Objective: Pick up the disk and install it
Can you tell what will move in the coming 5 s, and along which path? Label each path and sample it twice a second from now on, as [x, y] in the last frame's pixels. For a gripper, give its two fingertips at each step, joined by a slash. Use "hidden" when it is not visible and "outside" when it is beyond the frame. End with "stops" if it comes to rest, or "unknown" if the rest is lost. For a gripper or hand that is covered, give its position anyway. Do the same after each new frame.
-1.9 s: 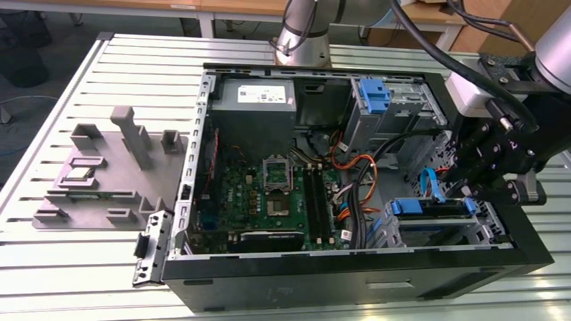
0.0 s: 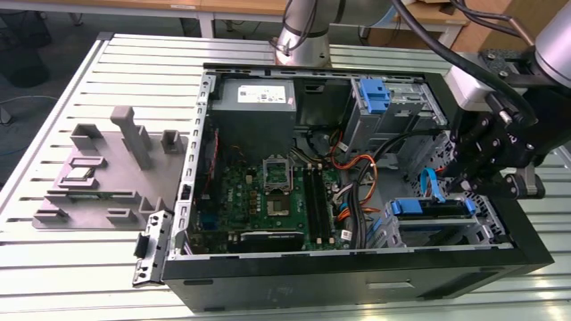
gripper: [447, 175]/[452, 189] [446, 172]/[451, 185] [446, 171]/[452, 184] [448, 170]/[453, 183] [450, 169]/[456, 182] [451, 167]/[457, 180] [452, 166]/[457, 178] [452, 164]/[457, 177] [454, 163]/[459, 176] [458, 164]/[463, 176] [462, 164]/[467, 177]

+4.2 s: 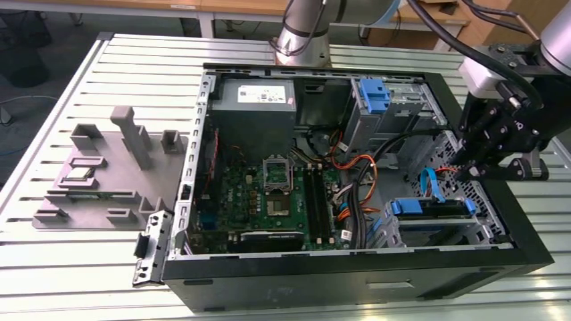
gripper: [456, 163]/[461, 176] [460, 164]/[465, 176] [463, 165]/[468, 177] [462, 166]/[467, 179] [462, 166]/[467, 179] [462, 167]/[467, 178] [463, 170]/[465, 174] [463, 170]/[465, 174] [462, 171]/[463, 175] [459, 173]/[460, 177] [459, 176]/[460, 180]

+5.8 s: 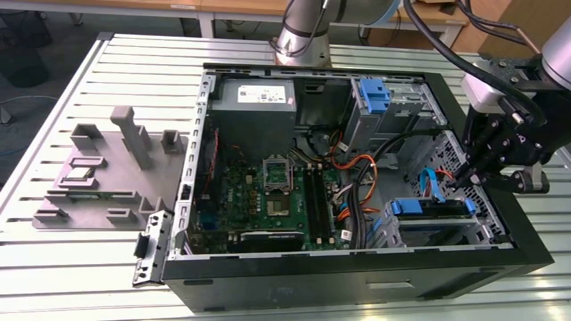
gripper: [460, 179]/[461, 183] [460, 179]/[462, 183] [461, 181]/[463, 186] [462, 184]/[464, 188] [463, 187]/[465, 191] [462, 188]/[464, 192] [462, 189]/[464, 194] [462, 191]/[464, 195] [463, 193]/[465, 198] stops

